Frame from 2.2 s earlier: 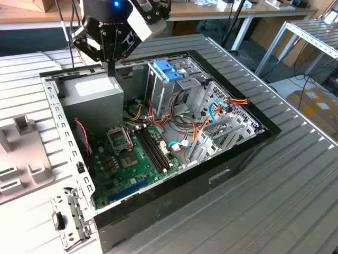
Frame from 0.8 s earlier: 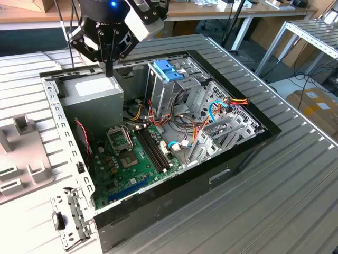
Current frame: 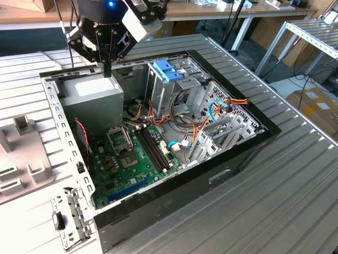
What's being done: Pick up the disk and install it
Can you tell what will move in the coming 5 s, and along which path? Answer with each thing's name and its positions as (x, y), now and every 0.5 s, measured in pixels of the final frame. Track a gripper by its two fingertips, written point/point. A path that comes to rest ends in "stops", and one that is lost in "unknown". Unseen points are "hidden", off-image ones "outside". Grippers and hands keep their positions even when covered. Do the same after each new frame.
gripper: (109, 78)/(109, 78) (108, 79)/(108, 79) (108, 79)/(108, 79) (107, 79)/(107, 79) (107, 79)/(107, 79) (106, 79)/(106, 79) (106, 79)/(105, 79) (105, 79)/(105, 79) (104, 80)/(104, 80) stops

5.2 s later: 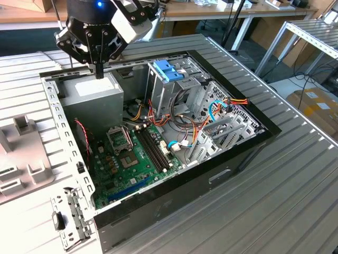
gripper: (102, 80)/(101, 80) (100, 80)/(100, 81) (99, 81)/(98, 81) (97, 81)/(96, 81) (95, 82)/(95, 82) (93, 82)/(93, 82) (92, 82)/(91, 83) (90, 83)/(90, 83) (88, 83)/(88, 83) (86, 84)/(86, 84) (84, 84)/(84, 84)

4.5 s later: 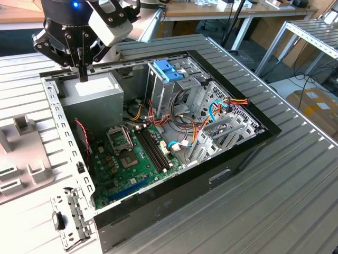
gripper: (86, 84)/(86, 84) (84, 84)/(84, 84) (82, 85)/(82, 85) (80, 85)/(80, 85) (78, 86)/(78, 86) (76, 86)/(75, 86) (74, 87)/(73, 87) (72, 87)/(72, 87) (70, 88)/(69, 88) (67, 88)/(67, 88) (65, 89)/(65, 89)

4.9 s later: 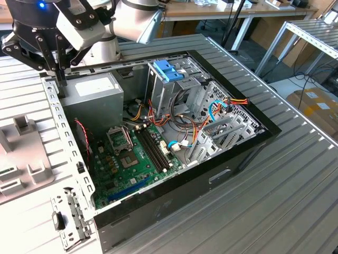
gripper: (66, 89)/(65, 89) (63, 89)/(63, 89) (61, 90)/(61, 90) (59, 90)/(58, 90) (55, 91)/(55, 91) (51, 92)/(51, 92) (48, 93)/(47, 93) (43, 94)/(43, 94) (40, 95)/(40, 95) (37, 95)/(37, 95) (34, 96)/(34, 96)

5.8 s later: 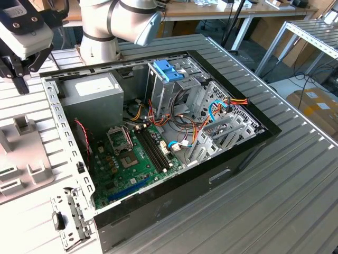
gripper: (29, 97)/(29, 97) (26, 98)/(25, 98) (23, 99)/(22, 99) (20, 99)/(20, 99) (16, 100)/(16, 100) (13, 101)/(12, 101) (10, 102)/(9, 102) (7, 102)/(6, 103) (4, 103)/(3, 103) (1, 104)/(0, 104) outside

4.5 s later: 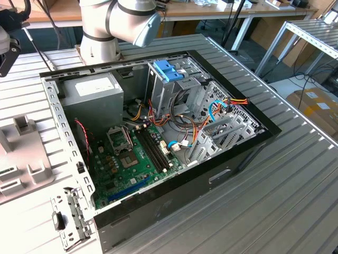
gripper: (1, 104)/(0, 104) outside outside outside outside outside outside outside outside outside outside

